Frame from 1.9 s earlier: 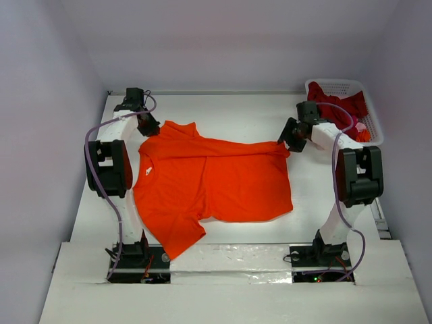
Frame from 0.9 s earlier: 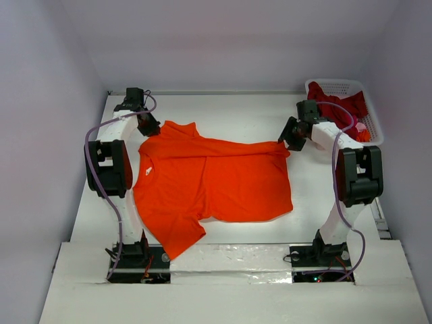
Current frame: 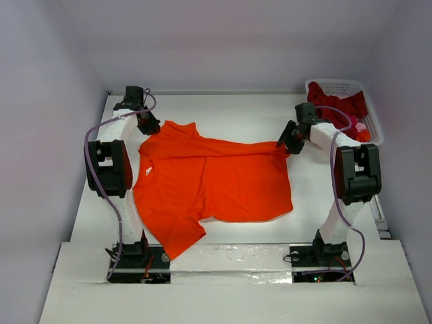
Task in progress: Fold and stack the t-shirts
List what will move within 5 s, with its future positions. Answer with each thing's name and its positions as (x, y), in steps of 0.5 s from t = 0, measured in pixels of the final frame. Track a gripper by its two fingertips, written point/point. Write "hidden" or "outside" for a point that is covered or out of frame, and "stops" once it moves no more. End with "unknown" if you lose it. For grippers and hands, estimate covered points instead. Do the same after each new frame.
robot's left gripper: (158, 132)/(160, 131) (158, 132)/(160, 131) (158, 128)/(159, 126) (156, 128)/(157, 126) (155, 127)/(157, 125) (155, 127)/(156, 125) (155, 126)/(156, 125) (162, 126)/(164, 123) (166, 123)/(172, 117) stops
robot's right gripper: (278, 146)/(286, 152) (277, 145)/(283, 148) (275, 146)/(281, 150) (272, 148)/(277, 152) (274, 150)/(274, 150) (276, 124)/(276, 124) (272, 124)/(272, 124) stops

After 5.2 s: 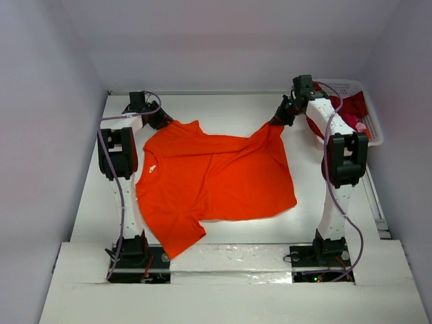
orange t-shirt: (211, 180) (211, 180) (208, 171) (206, 165) stops
robot's left gripper: (169, 123)/(173, 120) (171, 124)/(172, 123) (168, 118)/(169, 117) (159, 95)/(160, 94) (158, 98)/(159, 96) (158, 99)/(159, 98) (158, 98)/(159, 97) (158, 99)/(159, 98) (159, 99)/(159, 98) (159, 99)/(160, 98) (153, 100)/(154, 99)
robot's right gripper: (269, 124)/(269, 124) (269, 123)/(269, 123) (269, 124)/(269, 124) (269, 120)/(269, 120) (260, 123)/(276, 134) (270, 114)/(286, 124) (267, 117)/(281, 129) (267, 117)/(279, 126) (273, 119)/(279, 124) (278, 121)/(278, 121) (280, 110)/(280, 110)

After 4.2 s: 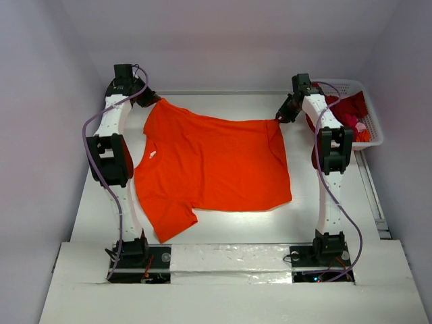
orange t-shirt: (206, 166) (206, 165) (206, 164) (206, 163) (206, 167) (206, 171) (206, 174) (206, 176) stops
robot's left gripper: (159, 99)/(160, 98) (158, 99)/(159, 98) (152, 100)/(152, 99) (149, 107)/(150, 106) (148, 114)/(149, 113) (149, 121)/(150, 120) (148, 128)/(149, 127) (150, 138)/(151, 137) (153, 152)/(155, 151) (148, 164)/(159, 155) (146, 157)/(163, 143)
robot's right gripper: (276, 120)/(278, 122) (279, 116)/(279, 116) (281, 112)/(281, 112) (282, 116)/(282, 116) (281, 125)/(281, 125) (281, 124)/(281, 124) (281, 133)/(281, 133) (281, 138)/(281, 138) (281, 152)/(281, 152) (280, 159)/(285, 163) (277, 147)/(288, 156)

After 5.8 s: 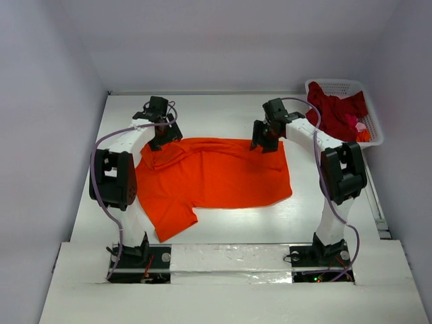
robot's left gripper: (162, 148)/(179, 141) (164, 151)/(179, 144) (170, 148)/(176, 145) (173, 145)/(174, 144) (173, 146)/(174, 145) (172, 147)/(174, 146) (172, 147)/(173, 146) (170, 145)/(171, 144) stops
robot's right gripper: (252, 149)/(263, 152) (254, 150)/(265, 152) (254, 150)/(264, 152) (254, 151)/(264, 153) (251, 151)/(262, 153) (254, 155)/(255, 155) (254, 156)/(254, 156) stops

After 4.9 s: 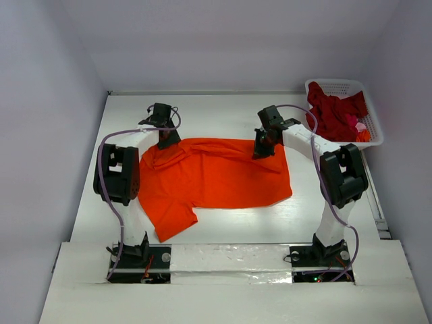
robot's left gripper: (168, 146)/(176, 142) (172, 144)/(173, 144) (168, 147)/(169, 147) (165, 147)/(173, 143) (171, 149)/(178, 146) (175, 148)/(176, 148) (170, 145)/(172, 145) (168, 161)/(169, 161) (167, 174)/(185, 167) (167, 157)/(179, 152) (172, 157)/(175, 156)
robot's right gripper: (253, 158)/(253, 158) (253, 158)/(253, 158) (253, 157)/(253, 157) (253, 160)/(253, 160) (254, 160)/(254, 160) (254, 159)/(254, 159) (254, 157)/(254, 157) (256, 165)/(256, 165) (248, 170)/(258, 172) (253, 142)/(253, 142) (258, 150)/(258, 150)

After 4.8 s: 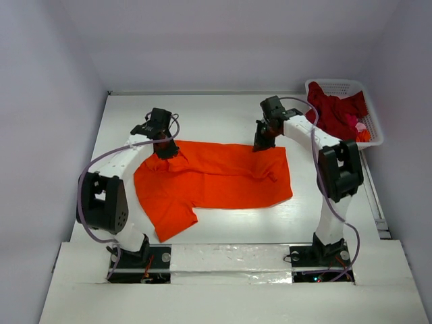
orange t-shirt: (206, 181) (206, 181) (206, 180) (204, 179) (204, 175) (205, 173) stops
robot's left gripper: (172, 156)/(175, 155) (174, 155)/(176, 154) (177, 145)/(180, 143) (176, 141)/(179, 140) (173, 141)/(176, 139) (170, 147)/(173, 145) (167, 154)/(170, 153) (167, 190)/(170, 188) (162, 204)/(169, 201) (162, 225)/(175, 217) (168, 237)/(178, 226)
robot's right gripper: (254, 150)/(254, 150) (258, 152)/(258, 152) (260, 162)/(260, 162) (255, 160)/(255, 160) (257, 151)/(257, 151) (264, 136)/(264, 136) (266, 130)/(266, 130) (272, 143)/(272, 143) (271, 152)/(271, 152) (271, 154)/(271, 154) (269, 156)/(269, 156)

